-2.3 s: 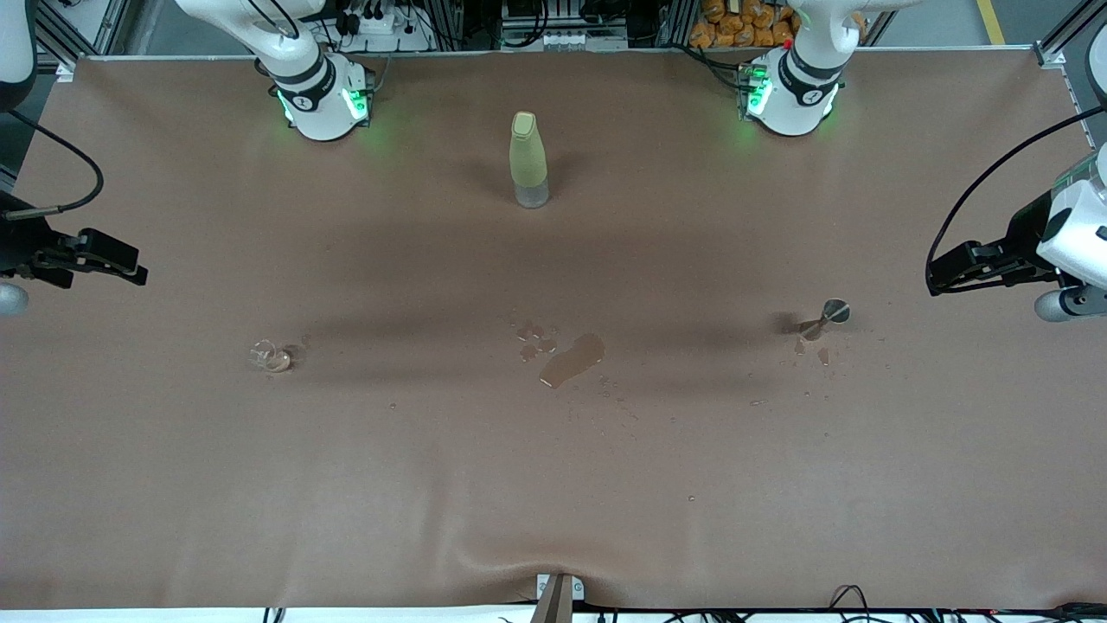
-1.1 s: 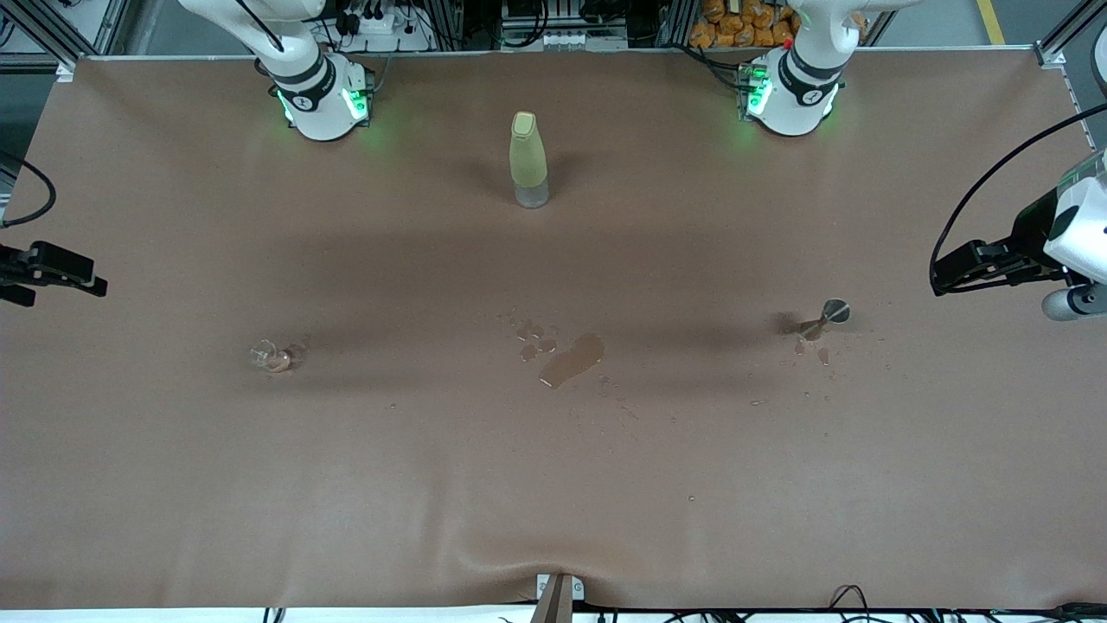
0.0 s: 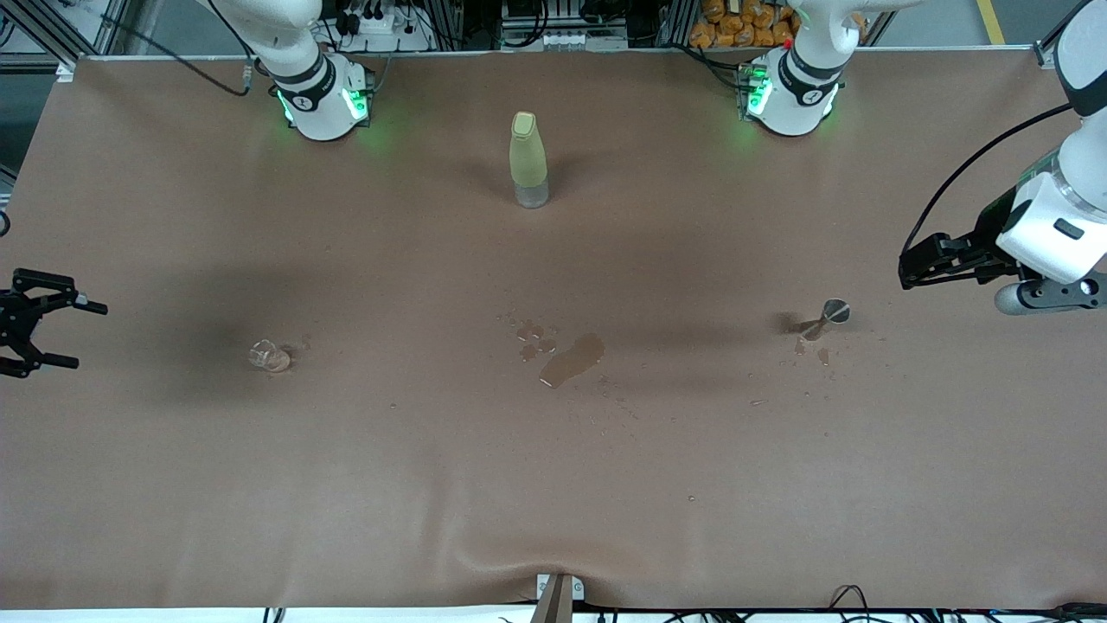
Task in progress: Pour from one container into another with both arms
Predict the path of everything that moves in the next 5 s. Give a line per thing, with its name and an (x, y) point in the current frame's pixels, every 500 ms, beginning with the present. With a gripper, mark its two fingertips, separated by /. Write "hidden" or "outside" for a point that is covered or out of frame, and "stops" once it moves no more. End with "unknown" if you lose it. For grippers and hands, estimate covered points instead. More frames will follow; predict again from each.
small clear glass: (270, 356) (270, 356) (270, 356) (270, 356) (270, 356) (270, 356) (270, 356) (270, 356) (269, 358) (268, 365) (284, 380)
robot's left gripper: (905, 283)/(974, 278) (905, 282)/(974, 279) (915, 282)/(986, 284) (915, 291)/(973, 313) (907, 290)/(944, 333) (890, 300)/(903, 356) (884, 297)/(886, 350) (858, 294)/(859, 341) (836, 298)/(839, 344) (821, 303)/(824, 346) (816, 312)/(818, 340)
robot's right gripper: (80, 362)/(106, 313) (119, 366)/(134, 314) (177, 367)/(187, 317) (207, 366)/(215, 319) (240, 367)/(249, 323) (252, 374)/(262, 329) (267, 377)/(278, 334) (272, 374)/(280, 343) (274, 371)/(280, 348) (271, 377)/(277, 354) (293, 395)/(297, 369)

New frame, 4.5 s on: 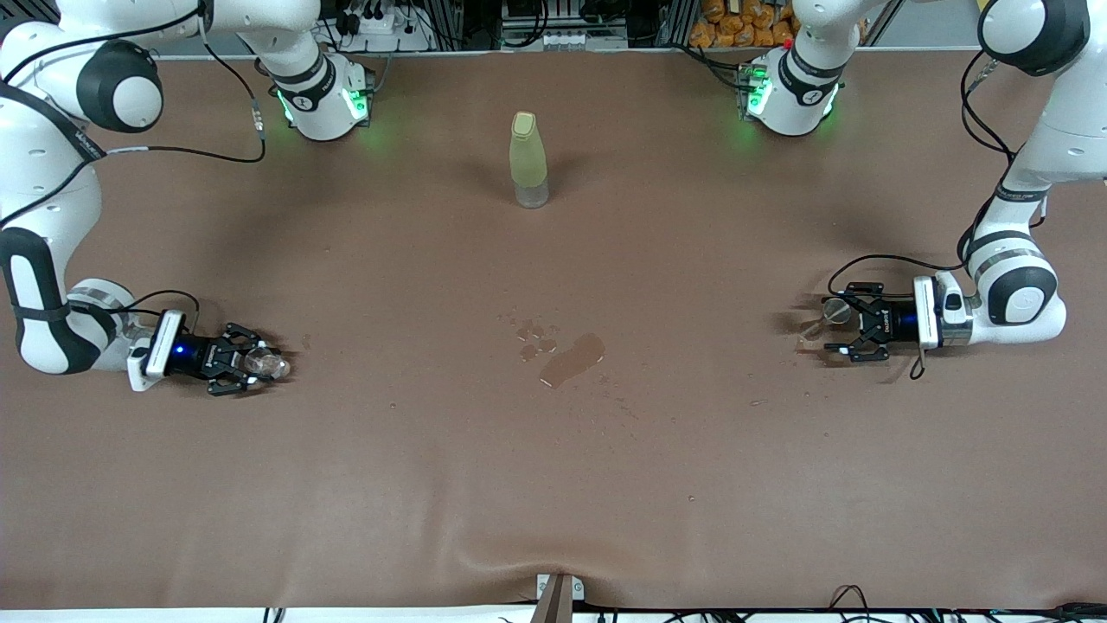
small clear glass: (268, 365) (285, 380) (305, 379) (330, 371) (375, 336) (420, 302) (459, 274) (475, 268) (491, 263) (494, 268) (500, 268)
metal jigger: (827, 320) (827, 320) (824, 329) (804, 335) (714, 331) (623, 327) (549, 323) (528, 322) (507, 320) stops
robot's left gripper: (821, 303)/(824, 346) (816, 312)/(818, 340) (814, 321)/(814, 333) (800, 339)/(801, 350) (721, 351)/(721, 363) (606, 344)/(606, 356) (529, 317)/(529, 328) (500, 315)/(500, 326) stops
robot's right gripper: (271, 377)/(277, 354) (294, 396)/(297, 369) (320, 397)/(322, 369) (340, 388)/(343, 359) (382, 347)/(385, 317) (416, 306)/(418, 277) (474, 289)/(475, 259) (496, 281)/(497, 251) (506, 277)/(507, 247) (508, 279)/(509, 250) (514, 277)/(516, 250)

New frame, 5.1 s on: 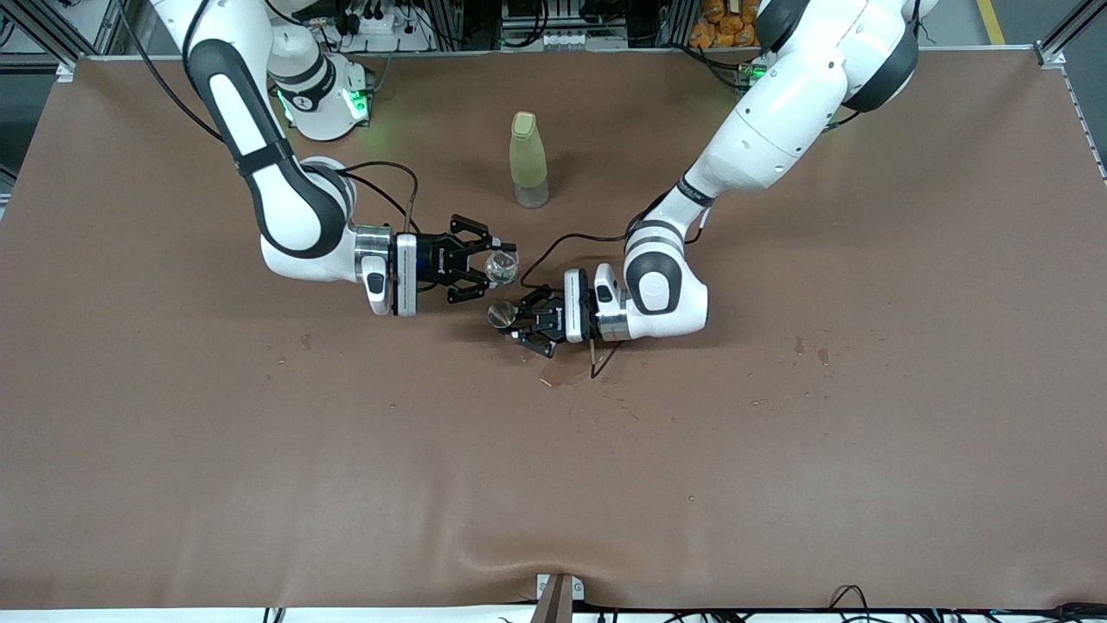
small clear glass: (502, 268) (502, 272) (505, 272) (505, 271) (505, 270) (505, 270) (506, 269) (506, 272) (504, 279) (502, 285) (417, 311)
metal jigger: (505, 320) (507, 319) (509, 314) (512, 311) (513, 311) (514, 310) (515, 311) (516, 312) (517, 313) (517, 313) (572, 319)
robot's left gripper: (497, 320)/(497, 330) (500, 323)/(499, 333) (500, 313)/(499, 323) (503, 309)/(503, 320) (504, 310)/(504, 321) (506, 310)/(505, 321) (505, 309)/(505, 320) (507, 311)/(507, 322) (507, 312)/(507, 323) (507, 312)/(507, 323) (524, 329)/(525, 340)
robot's right gripper: (515, 276)/(517, 249) (515, 278)/(518, 253) (517, 278)/(521, 255) (517, 277)/(521, 255) (517, 276)/(521, 256) (517, 275)/(521, 257) (518, 274)/(522, 260) (521, 274)/(525, 264) (524, 278)/(527, 275) (515, 283)/(516, 289) (476, 307)/(477, 304)

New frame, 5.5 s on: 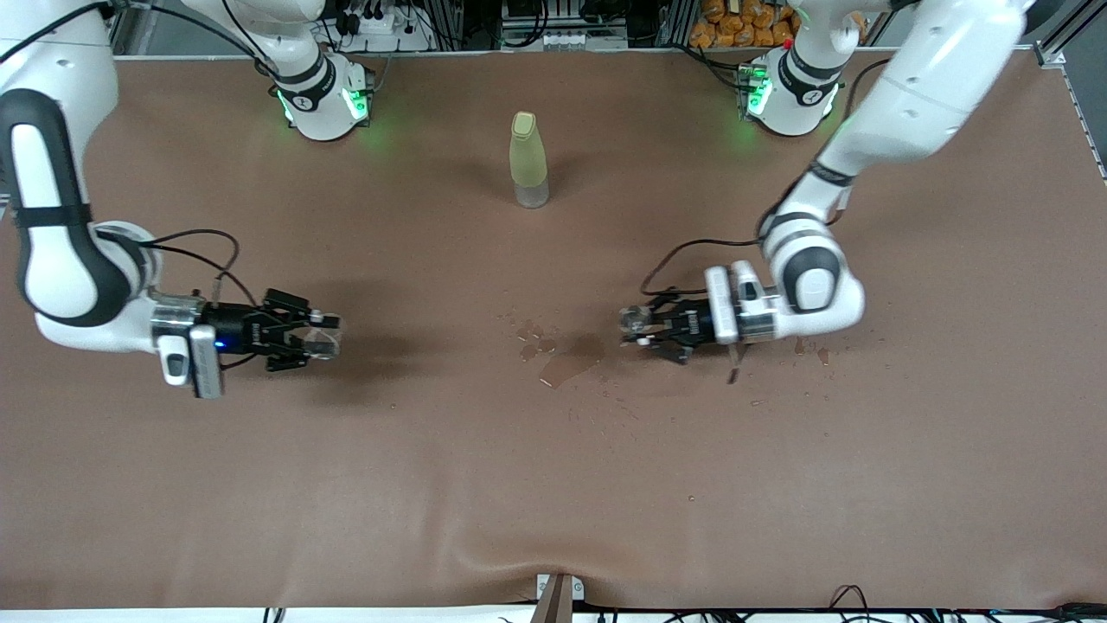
small clear glass: (322, 339) (263, 351) (246, 355) stops
metal jigger: (633, 325) (770, 310) (819, 315) (835, 321) stops
robot's left gripper: (622, 327)/(623, 339) (759, 311)/(761, 322) (815, 310)/(818, 321) (818, 324)/(821, 334) (816, 322)/(821, 338) (829, 312)/(841, 355) (909, 309)/(917, 358) (969, 308)/(997, 355) (931, 328)/(989, 347) (926, 338)/(987, 332) (938, 332)/(1000, 324)
robot's right gripper: (339, 348)/(340, 325) (273, 367)/(279, 339) (256, 373)/(263, 349) (252, 371)/(258, 347) (250, 370)/(257, 344) (240, 376)/(250, 339) (215, 379)/(226, 334) (167, 384)/(177, 335) (140, 367)/(160, 315) (138, 326)/(176, 287) (28, 257)/(96, 243)

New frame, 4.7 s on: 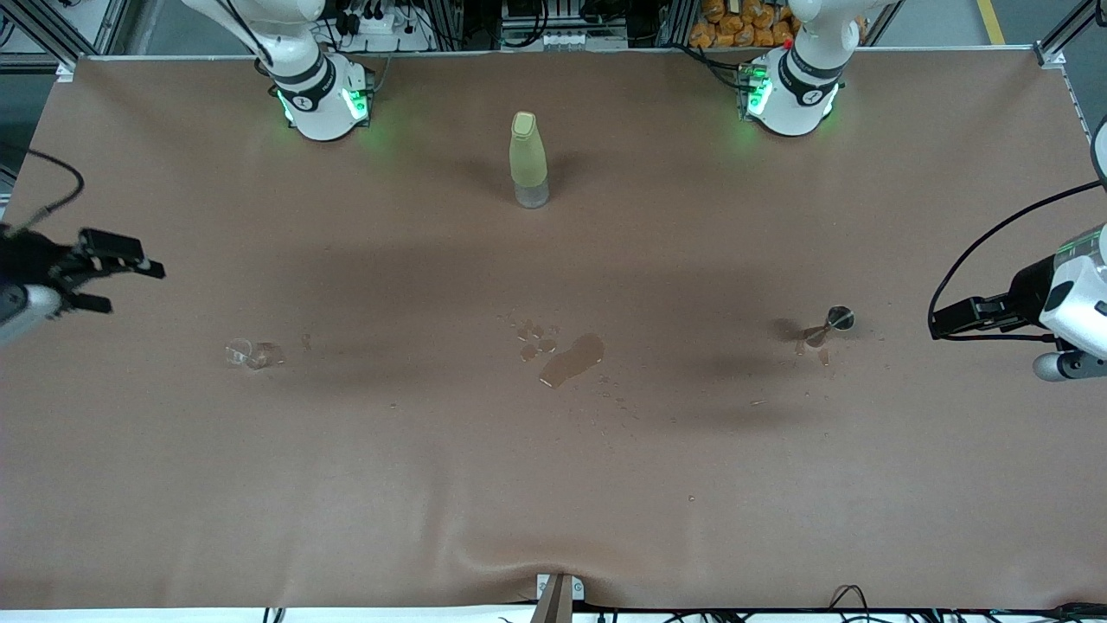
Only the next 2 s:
robot's left gripper: (935, 333)/(997, 326) (945, 331)/(1007, 322) (956, 330)/(1017, 317) (924, 325)/(987, 312) (929, 324)/(993, 313)
robot's right gripper: (112, 304)/(161, 272) (19, 233)/(87, 232) (15, 243)/(80, 253) (22, 260)/(86, 270) (17, 259)/(82, 267)

